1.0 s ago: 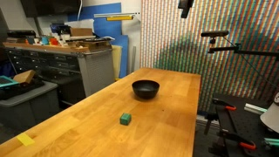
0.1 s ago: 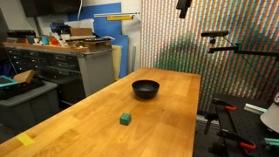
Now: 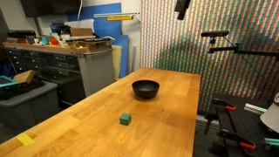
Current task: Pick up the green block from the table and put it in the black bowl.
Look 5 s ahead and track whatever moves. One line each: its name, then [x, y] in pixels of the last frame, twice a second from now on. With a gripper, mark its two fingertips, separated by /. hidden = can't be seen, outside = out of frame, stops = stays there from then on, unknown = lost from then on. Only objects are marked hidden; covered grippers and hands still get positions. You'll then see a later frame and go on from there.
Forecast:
green block: [126, 119] [126, 119] [126, 119] [126, 119] [126, 119] [126, 119] [126, 119] [126, 119] [125, 117] [124, 114] [123, 111]
gripper: [180, 19]/[178, 12] [163, 34]/[162, 34] [151, 54]/[149, 60] [144, 71]/[140, 79] [140, 85]/[136, 95] [138, 99]/[135, 112] [132, 106]/[128, 119] [128, 110]/[123, 124] [127, 111]/[122, 124] [126, 117]/[124, 124] [124, 113]/[121, 119]

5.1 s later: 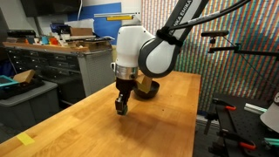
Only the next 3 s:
green block: [123, 110] [125, 89] [136, 82] [143, 82] [146, 88] [146, 91] [146, 91]
gripper: [124, 108]/[121, 114] [126, 88]/[122, 92] [136, 81]/[132, 84] [145, 83]/[141, 86] [147, 89]/[143, 91] [146, 84]/[138, 89] [144, 74]/[134, 78]

